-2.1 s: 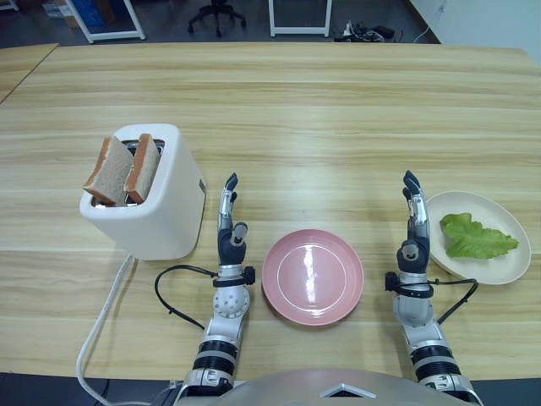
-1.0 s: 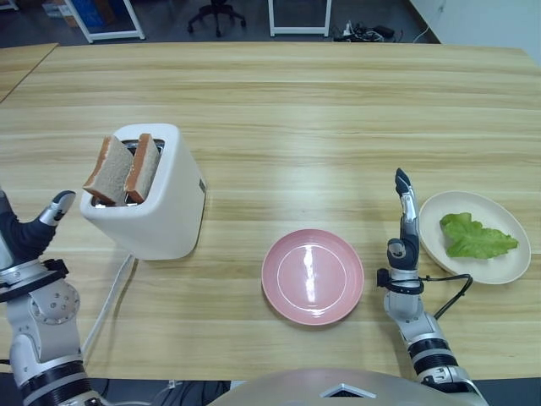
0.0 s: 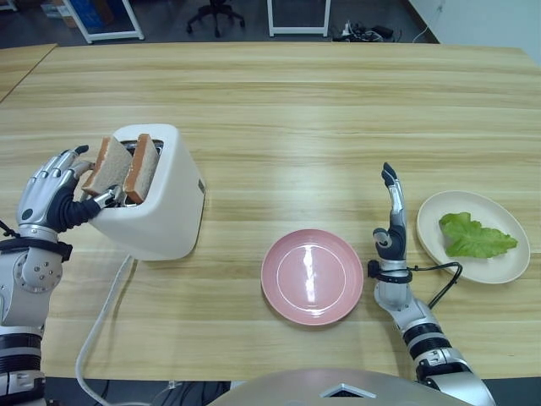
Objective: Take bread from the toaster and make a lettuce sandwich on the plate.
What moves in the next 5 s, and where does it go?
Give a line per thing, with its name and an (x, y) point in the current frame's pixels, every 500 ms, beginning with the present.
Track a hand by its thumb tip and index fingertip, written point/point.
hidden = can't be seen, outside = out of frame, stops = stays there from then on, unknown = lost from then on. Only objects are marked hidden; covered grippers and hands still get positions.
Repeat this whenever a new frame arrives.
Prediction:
bread slice: (113, 176) (100, 156) (69, 111) (89, 108) (197, 192) (305, 277) (309, 286) stops
bread slice: (145, 175) (129, 181) (125, 182) stops
green lettuce leaf: (475, 237) (475, 237) (475, 237) (475, 237) (475, 237) (475, 237) (475, 237) (475, 237) (474, 237) (479, 233) (440, 219)
pink plate: (312, 277) (312, 277) (312, 277) (312, 277) (311, 280) (311, 282) (309, 290) stops
cream plate: (474, 237) (474, 237) (474, 237) (474, 237) (474, 237) (474, 237) (474, 237) (474, 237) (474, 237) (484, 231) (487, 230)
hand on the left: (118, 189)/(91, 165) (88, 160)/(71, 146) (39, 113)/(29, 101) (49, 116)/(49, 101) (170, 189)/(170, 173) (292, 262)/(292, 245) (293, 270)/(290, 248) (292, 296)/(294, 230) (278, 293)/(270, 223) (272, 292)/(260, 220) (268, 288)/(253, 216)
hand on the right: (379, 234)/(385, 167) (376, 233)/(382, 166) (377, 232)/(384, 165) (390, 230)/(402, 162) (420, 228)/(443, 158) (449, 227)/(484, 154) (475, 226)/(535, 173) (459, 238)/(493, 199) (458, 256)/(482, 221) (480, 251)/(490, 228) (451, 227)/(455, 211)

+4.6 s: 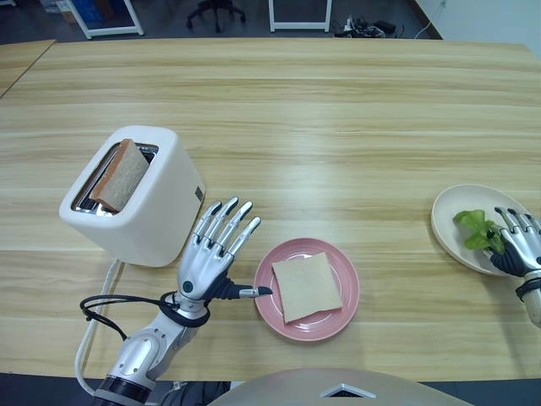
bread slice: (124, 181) (124, 181) (124, 181) (124, 181) (124, 181) (124, 181) (124, 181) (117, 176) (151, 191) (217, 222) (282, 253)
green lettuce leaf: (481, 232) (429, 216) (367, 214) (314, 261) (310, 281) stops
hand on the left: (271, 292)/(259, 219) (267, 288)/(252, 215) (265, 278)/(246, 208) (261, 266)/(238, 197) (243, 255)/(212, 186) (161, 214)/(112, 157) (121, 197)/(74, 152) (118, 193)/(94, 170) (140, 197)/(126, 185) (203, 219)/(191, 206) (265, 241)/(257, 228)
hand on the right: (485, 249)/(492, 229) (442, 222)/(446, 206) (386, 211)/(386, 200) (320, 261)/(318, 254) (328, 316)/(306, 262) (334, 313)/(316, 246) (335, 302)/(322, 234) (333, 300)/(321, 234) (337, 301)/(325, 232) (343, 302)/(332, 227) (350, 303)/(339, 223)

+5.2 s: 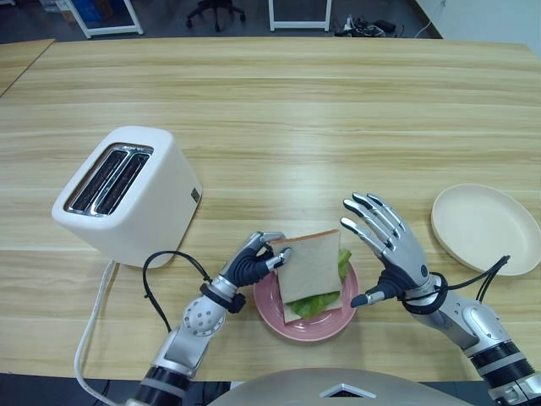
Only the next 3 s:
bread slice: (307, 287) (301, 288) (295, 288) (294, 275) (293, 262) (297, 241) (294, 203)
bread slice: (308, 266) (307, 274) (306, 282) (304, 268) (302, 253) (306, 231) (303, 192)
green lettuce leaf: (313, 283) (306, 286) (300, 289) (300, 276) (299, 263) (303, 242) (299, 202)
pink plate: (307, 289) (300, 288) (293, 288) (293, 274) (293, 261) (298, 238) (296, 200)
hand on the left: (290, 250)/(283, 237) (291, 254)/(284, 241) (292, 258)/(286, 245) (272, 276)/(270, 263) (252, 295)/(254, 281) (273, 286)/(275, 274) (284, 243)/(285, 232)
hand on the right: (353, 304)/(341, 221) (348, 327)/(325, 256) (344, 351)/(308, 292) (346, 319)/(323, 281) (348, 287)/(339, 271) (331, 281)/(328, 270) (322, 240)/(322, 229)

